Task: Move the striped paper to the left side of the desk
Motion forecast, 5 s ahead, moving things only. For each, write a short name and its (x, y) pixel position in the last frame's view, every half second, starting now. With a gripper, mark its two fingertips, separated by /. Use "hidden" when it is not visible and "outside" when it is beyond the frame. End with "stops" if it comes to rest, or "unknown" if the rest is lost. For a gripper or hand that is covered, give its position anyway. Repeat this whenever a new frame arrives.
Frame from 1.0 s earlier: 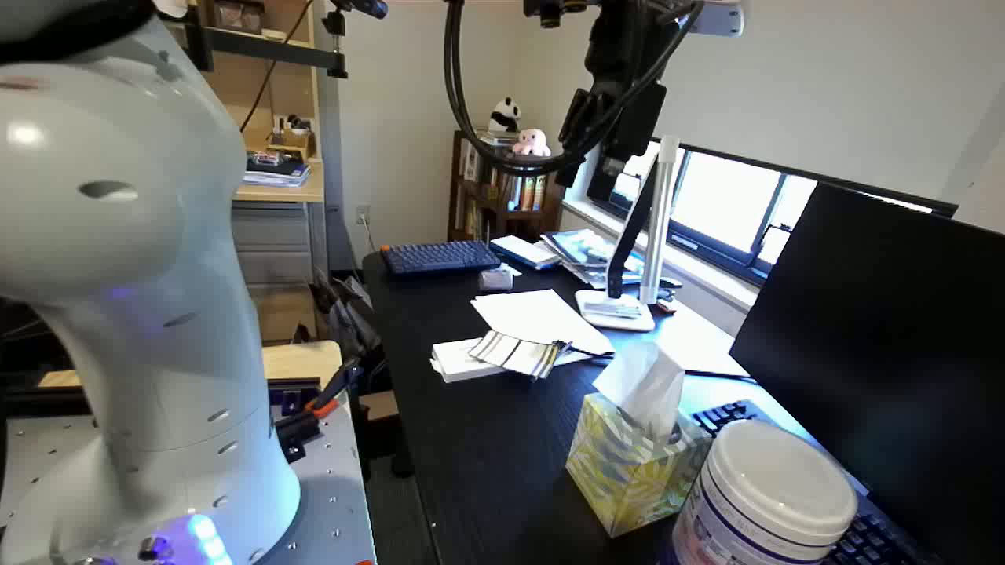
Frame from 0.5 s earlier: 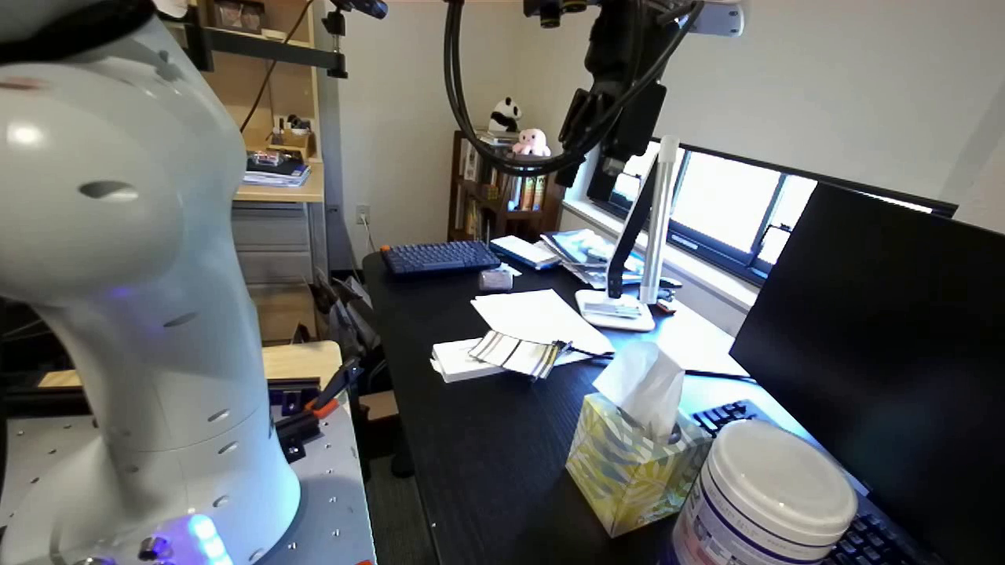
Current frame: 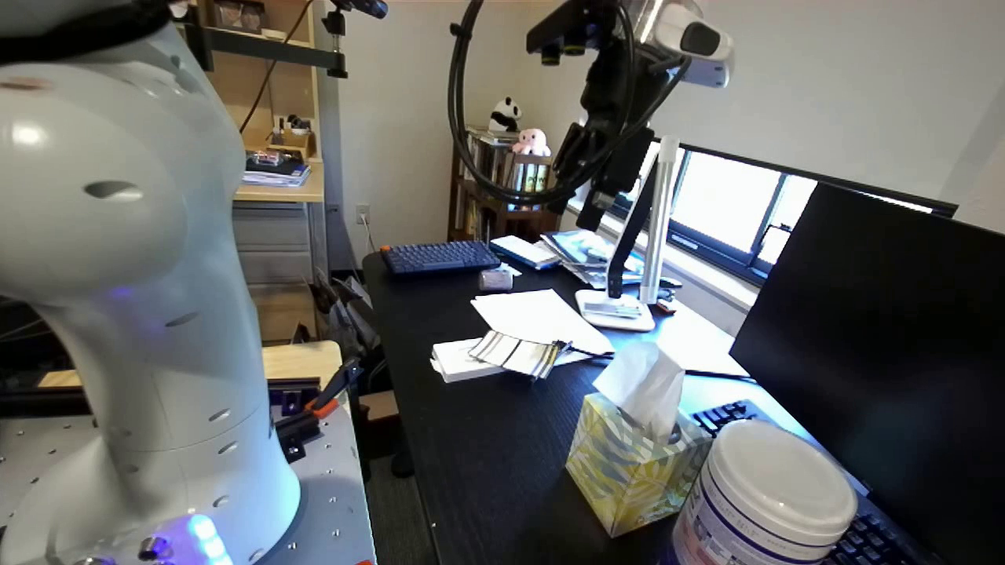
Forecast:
striped paper: (518, 353) (518, 353) (518, 353) (518, 353) (518, 353) (518, 353) (518, 353) (521, 344) (525, 333) (529, 320) (531, 289)
gripper: (585, 230)/(556, 216) (560, 285)/(544, 267) (540, 304)/(530, 287) (543, 317)/(534, 298) (529, 365)/(525, 340) (527, 377)/(525, 349) (527, 377)/(527, 347) (524, 367)/(525, 346) (527, 358)/(527, 352) (540, 333)/(540, 333) (561, 293)/(560, 292)

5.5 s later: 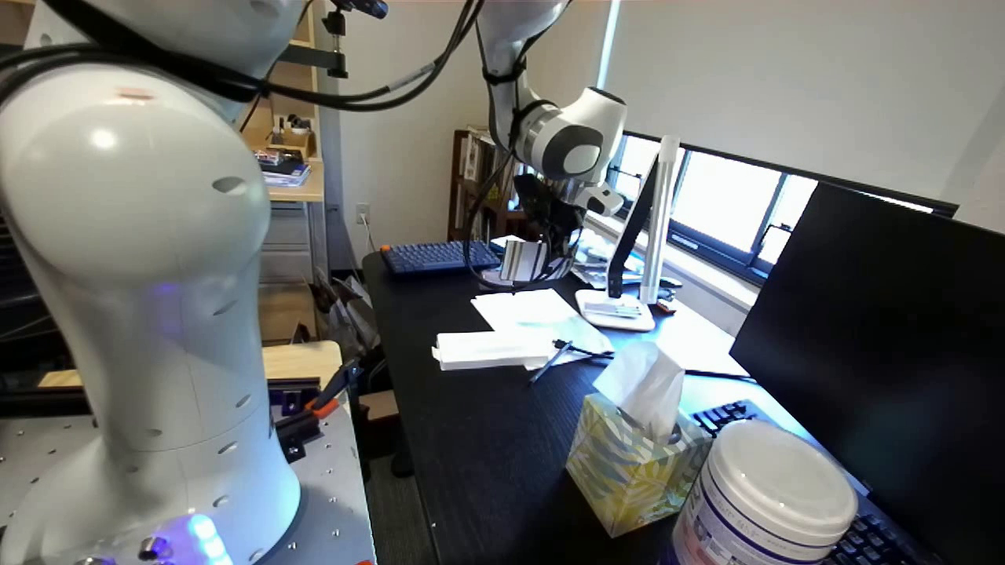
striped paper: (532, 261) (525, 269) (529, 281) (534, 286) (538, 292) (541, 297) (534, 302) (527, 306) stops
gripper: (545, 273)/(545, 272) (535, 280)/(535, 280) (538, 289)/(538, 289) (536, 291)/(536, 291) (548, 295)/(548, 294) (557, 311)/(549, 300) (546, 320)/(529, 302) (558, 293)/(538, 277) (570, 270)/(545, 258) (579, 266)/(561, 244) (582, 268)/(564, 246)

